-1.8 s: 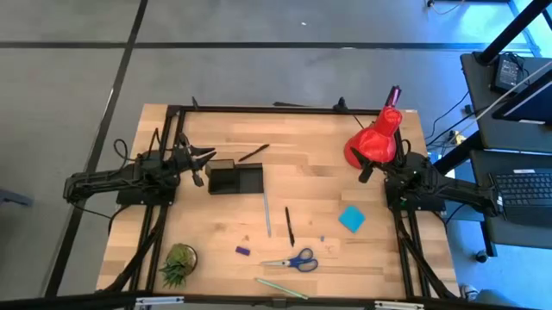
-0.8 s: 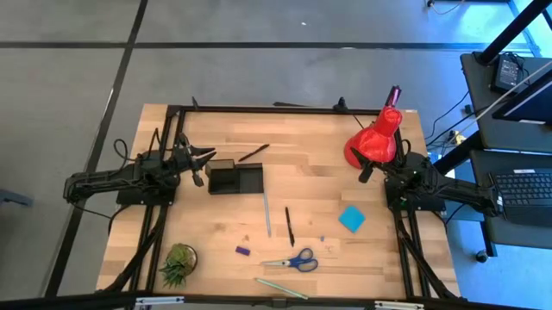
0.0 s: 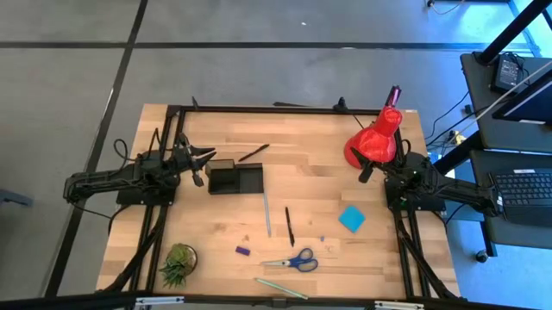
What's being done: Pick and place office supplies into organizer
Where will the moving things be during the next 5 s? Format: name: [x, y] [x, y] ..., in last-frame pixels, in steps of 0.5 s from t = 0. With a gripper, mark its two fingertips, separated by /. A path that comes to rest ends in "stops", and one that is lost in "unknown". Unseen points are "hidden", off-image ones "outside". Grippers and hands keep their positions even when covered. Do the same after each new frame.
robot's right gripper: [351, 147]/[356, 139] [351, 147]/[356, 139] [351, 147]/[356, 139] [351, 147]/[356, 139] [351, 147]/[356, 139] [351, 147]/[356, 139] [351, 147]/[356, 140] [347, 156]/[350, 148] [345, 168]/[346, 158] stops

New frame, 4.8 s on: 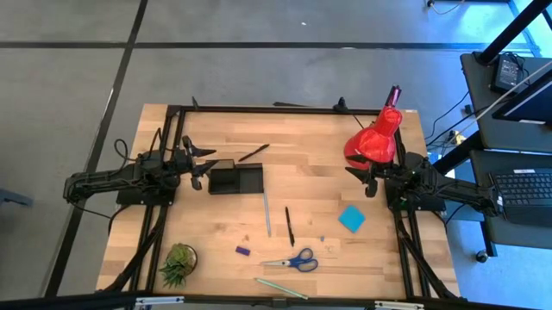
black pen: [254, 152] [254, 152] [254, 152] [254, 152] [254, 152] [254, 152] [254, 152] [255, 150] [257, 146] [246, 129] [238, 140]
robot's left gripper: [217, 152]/[219, 160] [211, 141]/[213, 150] [242, 128]/[245, 135] [260, 125]/[263, 131] [263, 139]/[265, 145] [263, 145]/[265, 150] [263, 147]/[264, 150] [266, 148]/[267, 149] [269, 140]/[269, 141] [266, 117]/[266, 118] [243, 139]/[243, 140]

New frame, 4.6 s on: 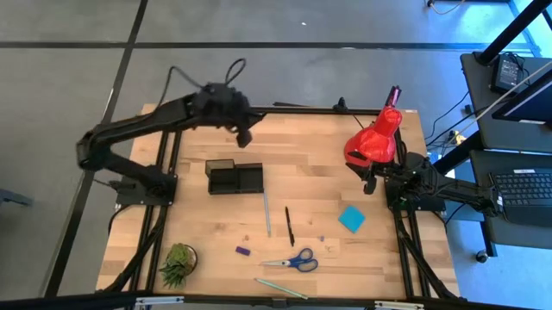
black pen: [243, 126] [236, 143] [229, 160] [225, 164] hidden hidden [223, 170] [223, 170] hidden hidden hidden
robot's left gripper: [260, 119]/[260, 120] [240, 143]/[241, 144] [236, 153]/[236, 154] [234, 163]/[234, 164] [234, 161]/[235, 163] [234, 160]/[235, 164] [235, 159]/[235, 163] [239, 155]/[239, 160] [254, 179]/[253, 183] [274, 190]/[272, 194] [276, 194]/[274, 198]

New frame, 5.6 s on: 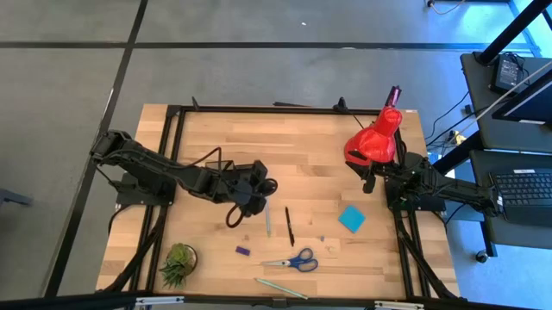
robot's left gripper: [276, 186]/[275, 189] [276, 193]/[272, 199] [277, 184]/[272, 194] [276, 184]/[272, 194] [277, 183]/[274, 194] [277, 196]/[273, 204] [278, 210]/[271, 216] [277, 210]/[271, 215] [277, 222]/[271, 227] [275, 230]/[269, 234] [275, 232]/[270, 234]

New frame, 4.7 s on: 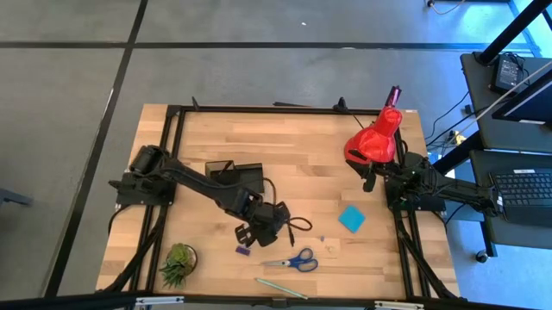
robot's left gripper: [275, 230]/[269, 234] [276, 232]/[270, 234] [273, 235]/[267, 236] [270, 231]/[264, 232] [271, 233]/[264, 234] [269, 233]/[264, 233] [269, 233]/[266, 233] [269, 236]/[269, 236] [275, 249]/[275, 249] [275, 249]/[275, 249] [280, 244]/[280, 244]

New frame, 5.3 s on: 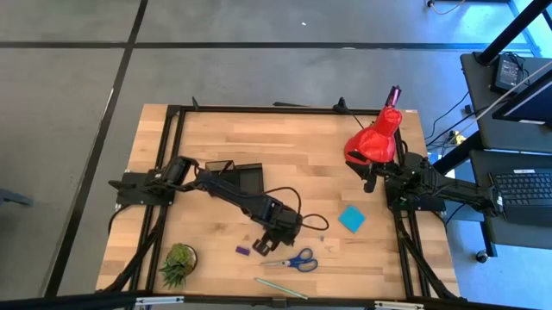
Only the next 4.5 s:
robot's left gripper: [277, 237]/[277, 237] [270, 231]/[270, 231] [264, 226]/[263, 226] [264, 225]/[264, 226] [265, 224]/[263, 226] [265, 224]/[263, 226] [264, 225]/[264, 225] [266, 218]/[266, 219] [269, 204]/[268, 204] [257, 156]/[257, 157]

